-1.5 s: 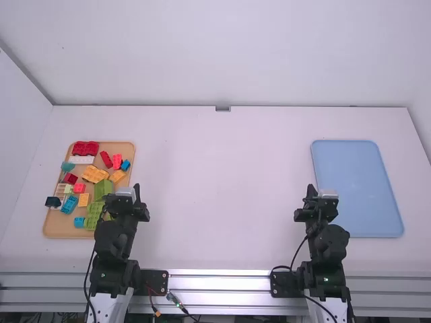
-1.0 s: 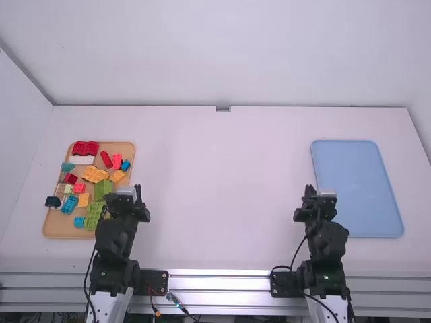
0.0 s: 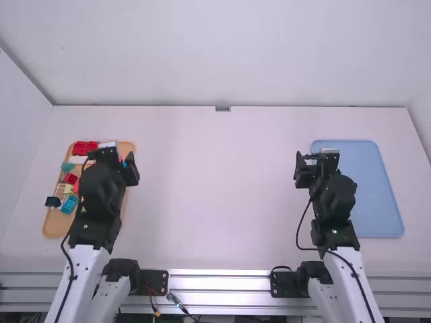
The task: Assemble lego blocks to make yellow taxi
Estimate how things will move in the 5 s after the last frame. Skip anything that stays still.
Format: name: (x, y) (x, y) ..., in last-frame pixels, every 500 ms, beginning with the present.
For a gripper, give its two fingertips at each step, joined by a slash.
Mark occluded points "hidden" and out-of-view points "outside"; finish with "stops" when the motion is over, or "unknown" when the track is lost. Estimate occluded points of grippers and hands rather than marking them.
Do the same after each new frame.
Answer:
robot's left gripper: (113, 157)/(131, 155) (86, 136)/(112, 124) (70, 154)/(90, 134) (78, 168)/(96, 149) (87, 179)/(103, 160) (90, 177)/(103, 160) (86, 179)/(100, 163) (88, 184)/(102, 167) (93, 185)/(107, 169) stops
robot's right gripper: (298, 154)/(316, 153) (283, 133)/(309, 130) (273, 125)/(303, 118) (264, 127)/(293, 118) stops

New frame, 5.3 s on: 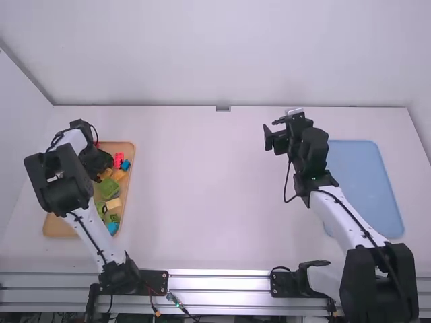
yellow lego car base with wheels: (101, 173) (95, 165) (104, 152) (159, 150) (200, 174) (213, 201) stops
robot's left gripper: (100, 181)/(109, 170) (97, 181)/(107, 171) (94, 157)/(106, 148) (149, 140)/(165, 140) (203, 183)/(205, 197) (209, 192)/(207, 214) (203, 175)/(205, 200) (128, 152)/(155, 154) (73, 185)/(102, 176) (60, 199)/(88, 189) (68, 200)/(92, 194)

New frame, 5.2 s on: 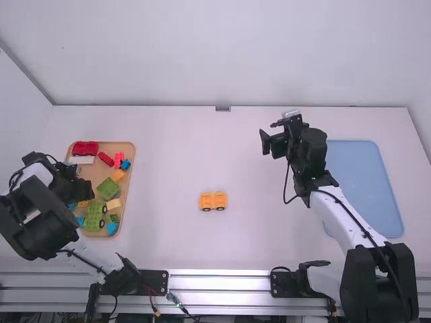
small yellow lego brick: (84, 200) (84, 200) (84, 200) hidden hidden hidden (111, 149) (154, 141) (193, 135) (197, 137) (200, 138)
robot's left gripper: (73, 201)/(94, 197) (74, 199)/(93, 195) (78, 202)/(94, 198) (81, 203)/(95, 200) (83, 203)/(93, 201) (82, 200)/(90, 198) (85, 174)/(93, 173) (160, 135)/(166, 141) (195, 130)/(197, 138) (199, 135)/(201, 142) (202, 136)/(204, 143)
robot's right gripper: (260, 131)/(288, 121) (260, 131)/(288, 122) (260, 131)/(288, 122) (260, 131)/(288, 122) (260, 131)/(288, 122) (257, 132)/(284, 122) (246, 123)/(271, 110) (216, 130)/(221, 112) (207, 140)/(207, 121) (200, 141)/(199, 124) (197, 140)/(196, 127)

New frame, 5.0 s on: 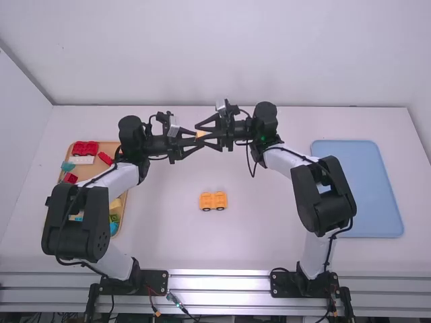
small yellow lego brick: (200, 138) (200, 138) (200, 138) (218, 144) (238, 168) hidden hidden hidden hidden hidden (244, 201)
robot's left gripper: (202, 136)/(204, 143) (202, 136)/(204, 143) (201, 130)/(205, 150) (191, 137)/(200, 153) (178, 133)/(192, 147) (172, 132)/(187, 146) (173, 133)/(187, 146) (173, 134)/(187, 148) (173, 134)/(187, 148) (174, 137)/(188, 151) (187, 148)/(197, 169)
robot's right gripper: (197, 140)/(196, 127) (197, 139)/(196, 130) (197, 137)/(196, 130) (209, 132)/(212, 128) (233, 167)/(236, 160) (244, 193)/(245, 186) (241, 201)/(242, 194) (237, 202)/(237, 194) (236, 204)/(237, 196) (236, 211)/(238, 187) (233, 187)/(238, 161)

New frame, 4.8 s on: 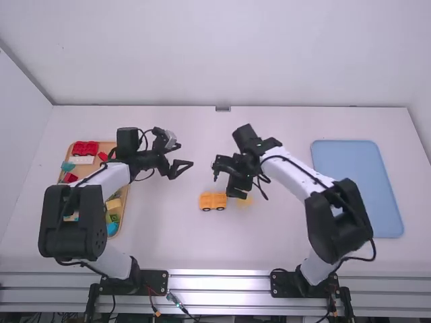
small yellow lego brick: (244, 201) (244, 201) (244, 201) (244, 201) (244, 200) (244, 199) (243, 198) (240, 196) (236, 194) (229, 195) (222, 198)
robot's left gripper: (181, 145)/(193, 163) (191, 159)/(198, 183) (195, 162)/(200, 188) (202, 168)/(205, 194) (202, 164)/(206, 190) (202, 165)/(206, 190) (203, 172)/(206, 197) (213, 181)/(215, 206) (211, 189)/(214, 213) (214, 195)/(214, 209) (214, 195)/(214, 210)
robot's right gripper: (229, 196)/(232, 171) (242, 191)/(247, 166) (235, 196)/(241, 171) (238, 203)/(242, 181) (240, 206)/(244, 190) (242, 204)/(245, 195) (242, 202)/(244, 196) (237, 199)/(239, 192) (231, 198)/(232, 191) (228, 199)/(229, 191) (222, 204)/(222, 197)

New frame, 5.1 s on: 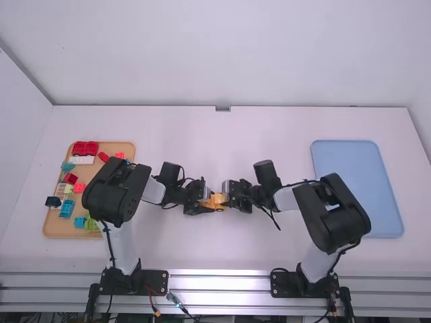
robot's left gripper: (214, 195)/(214, 210) (214, 196)/(214, 210) (214, 194)/(214, 209) (214, 194)/(214, 209) (214, 194)/(214, 209) (214, 194)/(214, 209) (214, 194)/(214, 209) (214, 194)/(214, 209) (214, 195)/(214, 209) (214, 192)/(214, 208) (209, 185)/(213, 207)
robot's right gripper: (221, 203)/(221, 196) (219, 203)/(219, 195) (220, 203)/(220, 196) (220, 206)/(220, 192) (217, 186)/(216, 181) (215, 196)/(215, 196) (216, 197)/(216, 197) (215, 198)/(215, 198) (215, 198)/(215, 198) (216, 191)/(218, 164) (218, 185)/(223, 158)

